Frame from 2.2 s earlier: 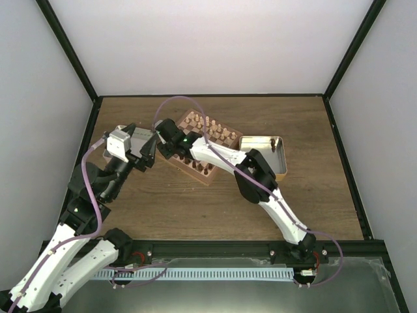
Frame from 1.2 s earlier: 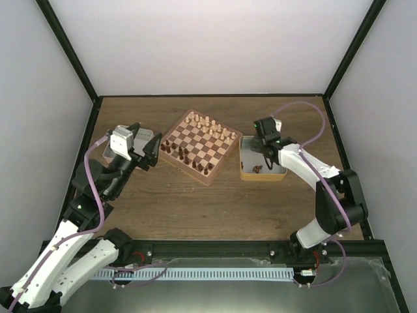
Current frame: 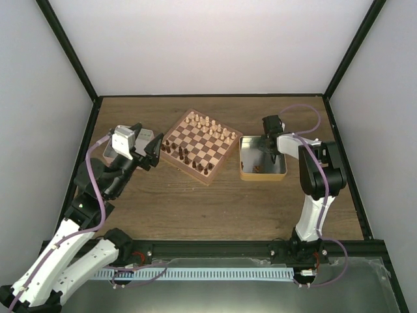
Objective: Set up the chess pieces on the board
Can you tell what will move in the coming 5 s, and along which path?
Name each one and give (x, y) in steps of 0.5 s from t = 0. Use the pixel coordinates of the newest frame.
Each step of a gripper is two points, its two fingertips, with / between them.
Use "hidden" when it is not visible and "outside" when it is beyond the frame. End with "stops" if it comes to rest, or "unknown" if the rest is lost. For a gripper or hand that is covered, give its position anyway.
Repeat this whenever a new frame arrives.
robot's left gripper: (142, 124)/(163, 134) (153, 128)/(172, 136) (188, 140)/(199, 144) (200, 143)/(206, 144) (205, 144)/(208, 144) (204, 141)/(206, 141) (198, 128)/(199, 128) (195, 127)/(195, 127) (194, 128)/(195, 128) (193, 127)/(194, 127) (179, 130)/(186, 129)
robot's right gripper: (268, 146)/(273, 147) (265, 145)/(268, 146) (225, 141)/(226, 139) (208, 150)/(208, 147) (206, 151)/(206, 149) (204, 151)/(205, 145) (205, 137)/(206, 137) (202, 136)/(201, 135) (200, 131)/(200, 131) (198, 132)/(198, 132) (194, 129)/(195, 129)

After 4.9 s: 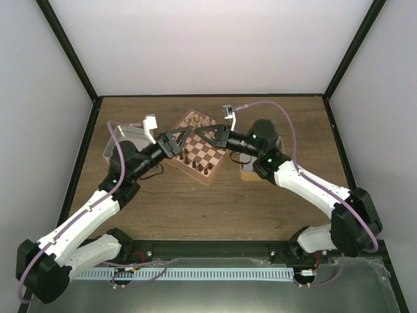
robot's left gripper: (185, 129)/(190, 129) (133, 128)/(150, 123) (113, 130)/(133, 124) (112, 131)/(131, 124) (113, 130)/(133, 124) (113, 130)/(133, 124) (114, 130)/(134, 124) (114, 131)/(134, 124) (123, 138)/(141, 132) (160, 159)/(163, 157) (166, 160)/(167, 160)
robot's right gripper: (195, 131)/(196, 131) (187, 139)/(189, 139) (168, 150)/(170, 149) (171, 155)/(174, 153) (172, 156)/(174, 154) (172, 155)/(175, 152) (171, 154)/(174, 151) (166, 149)/(170, 146) (172, 141)/(178, 138) (208, 134)/(214, 133) (216, 140)/(223, 139)

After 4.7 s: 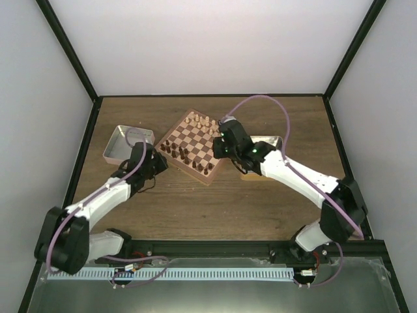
dark pawn: hidden hidden hidden hidden hidden hidden (242, 166) (242, 166) (242, 166) (245, 160) (249, 151)
robot's left gripper: (164, 159)/(165, 159) (168, 156)/(168, 156) (170, 158)/(170, 158) (171, 156)/(171, 156) (171, 156)/(172, 155) (163, 154)/(165, 152) (156, 149)/(161, 147) stops
robot's right gripper: (214, 142)/(221, 141) (217, 141)/(223, 141) (217, 141)/(223, 140) (218, 140)/(224, 140) (220, 142)/(226, 142) (244, 136)/(257, 138) (249, 142)/(269, 138) (250, 139)/(266, 128) (250, 142)/(262, 131) (258, 140)/(265, 135) (276, 147)/(281, 146)

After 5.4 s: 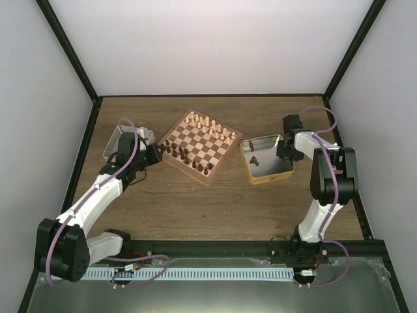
dark pawn: (254, 160) (256, 159) (257, 158) hidden hidden hidden hidden hidden hidden (205, 143) (202, 139)
robot's left gripper: (157, 150)/(163, 148) (157, 150)/(163, 148) (157, 146)/(164, 144) (158, 147)/(164, 145) (160, 147)/(166, 145) (172, 146)/(181, 144) (191, 150)/(199, 147) (201, 153)/(206, 151) (205, 153)/(206, 152) (203, 143)/(203, 142) (201, 137)/(201, 135)
robot's right gripper: (285, 155)/(292, 156) (288, 155)/(300, 161) (259, 154)/(269, 156) (257, 162)/(264, 163) (259, 157)/(261, 157) (258, 151)/(260, 151) (225, 151)/(226, 151) (206, 159)/(207, 157) (205, 159)/(207, 157) (206, 152)/(209, 151) (202, 144)/(203, 146)

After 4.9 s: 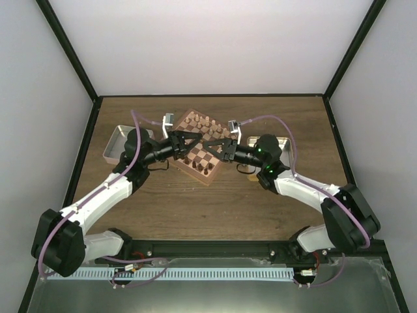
dark pawn: (203, 139) (201, 138) hidden hidden hidden hidden hidden hidden (192, 155) hidden hidden
robot's left gripper: (201, 137)/(202, 135) (201, 136)/(201, 135) (193, 140)/(197, 135) (151, 137)/(167, 132) (139, 135)/(157, 131) (140, 135)/(158, 132) stops
robot's right gripper: (203, 144)/(204, 146) (201, 141)/(201, 143) (200, 142)/(200, 143) (200, 147)/(202, 147) (194, 151)/(196, 151) (193, 155)/(195, 155) (191, 156)/(194, 154) (190, 155)/(194, 153) (189, 142)/(197, 140) (189, 153)/(197, 151) (188, 158)/(196, 156)

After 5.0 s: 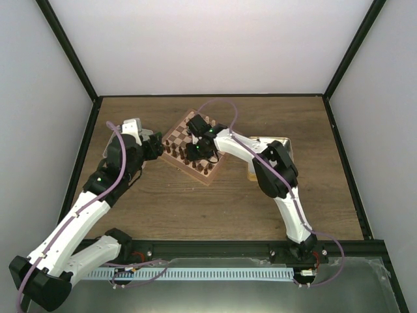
robot's left gripper: (142, 136)/(160, 133) (142, 137)/(160, 134) (142, 137)/(160, 134) (145, 136)/(163, 134) (153, 135)/(170, 134) (153, 135)/(171, 135) (154, 135)/(171, 135) (173, 135)/(188, 138) (187, 144)/(196, 146) (191, 144)/(193, 144) (189, 141)/(191, 141)
robot's right gripper: (188, 158)/(196, 156) (186, 154)/(193, 153) (186, 153)/(195, 152) (224, 132)/(233, 133) (259, 156)/(267, 159) (255, 155)/(262, 156) (257, 154)/(259, 154) (237, 138)/(239, 138) (193, 154)/(194, 152) (190, 151)/(191, 149) (188, 148)/(190, 144)

